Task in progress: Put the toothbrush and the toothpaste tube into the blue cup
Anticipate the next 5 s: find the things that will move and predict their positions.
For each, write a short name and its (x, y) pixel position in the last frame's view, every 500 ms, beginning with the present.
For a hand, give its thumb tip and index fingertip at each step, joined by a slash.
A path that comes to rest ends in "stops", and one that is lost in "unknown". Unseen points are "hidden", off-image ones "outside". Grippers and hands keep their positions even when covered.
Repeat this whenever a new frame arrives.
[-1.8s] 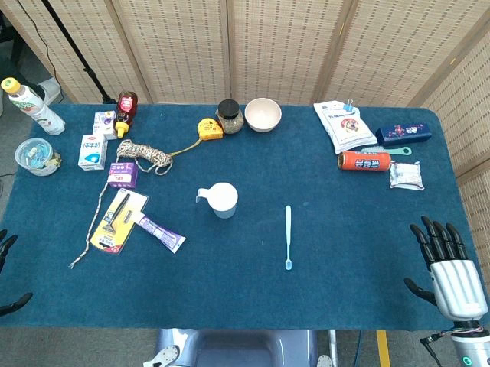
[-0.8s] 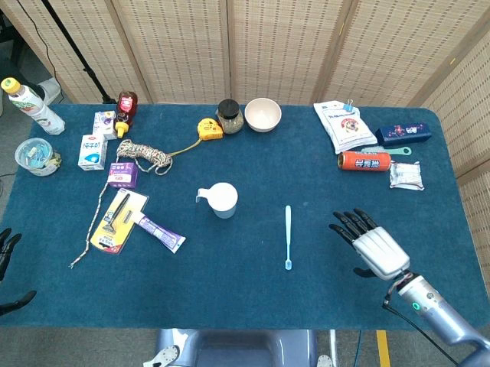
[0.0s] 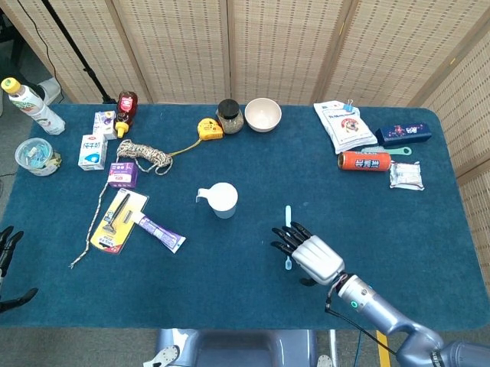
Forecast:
light blue toothbrush: (289, 237) (289, 237) (289, 237) (289, 237) (292, 236) (296, 234) stops
right robot hand: (300, 281)/(271, 244) (281, 278)/(256, 241) (278, 271)/(254, 236) (278, 267)/(256, 233) (292, 259)/(269, 229) (311, 248)/(289, 220) (314, 244)/(299, 217) (299, 244)/(294, 222) (292, 240)/(290, 224) (292, 237)/(291, 226) (294, 236)/(293, 228)

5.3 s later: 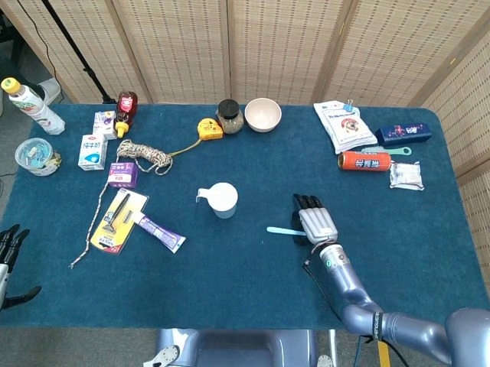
light blue toothbrush: (299, 233) (298, 228) (283, 210) (253, 190) (215, 188) (198, 189) (194, 191) (202, 187) (214, 190) (214, 200) (213, 200)
right robot hand: (294, 236)/(293, 229) (297, 232)/(296, 224) (278, 215)/(279, 206) (245, 193)/(247, 185) (207, 191)/(210, 183) (189, 192)/(192, 184) (187, 194)/(190, 185) (197, 191)/(199, 182) (212, 193)/(217, 184) (217, 200)/(217, 190) (223, 195)/(220, 178)

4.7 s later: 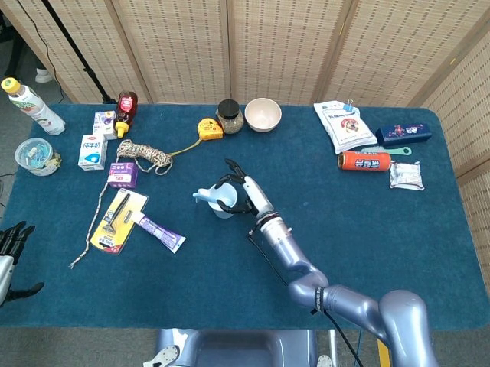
purple toothpaste tube: (158, 232) (158, 232) (158, 232) (158, 232) (158, 232) (158, 232) (158, 232) (158, 232) (159, 231) (157, 228) (152, 222)
left robot hand: (44, 284)/(35, 226) (45, 283)/(38, 225) (60, 277)/(59, 221) (80, 268)/(95, 219) (102, 258)/(132, 219) (130, 253)/(166, 220) (157, 248)/(189, 222) (161, 247)/(185, 227) (163, 245)/(183, 227) (160, 243)/(175, 226) (151, 241)/(162, 224)
right robot hand: (217, 201)/(215, 188) (227, 191)/(223, 171) (313, 187)/(308, 143) (389, 229)/(400, 177) (422, 256)/(441, 203) (422, 262)/(443, 209) (423, 260)/(445, 206) (424, 260)/(446, 206) (422, 260)/(445, 207) (419, 261)/(440, 208) (417, 262)/(437, 208)

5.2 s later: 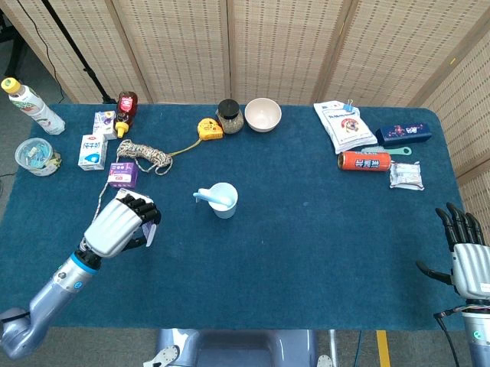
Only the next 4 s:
purple toothpaste tube: (149, 219) (169, 215) (201, 199) (216, 190) (222, 189) stops
left robot hand: (147, 240)/(157, 223) (152, 237)/(165, 213) (197, 212)/(200, 192) (219, 198)/(218, 181) (226, 195)/(224, 179) (229, 197)/(228, 180) (225, 196)/(226, 174) (218, 191)/(223, 157) (192, 192)/(195, 144)
right robot hand: (416, 262)/(436, 209) (411, 264)/(429, 211) stops

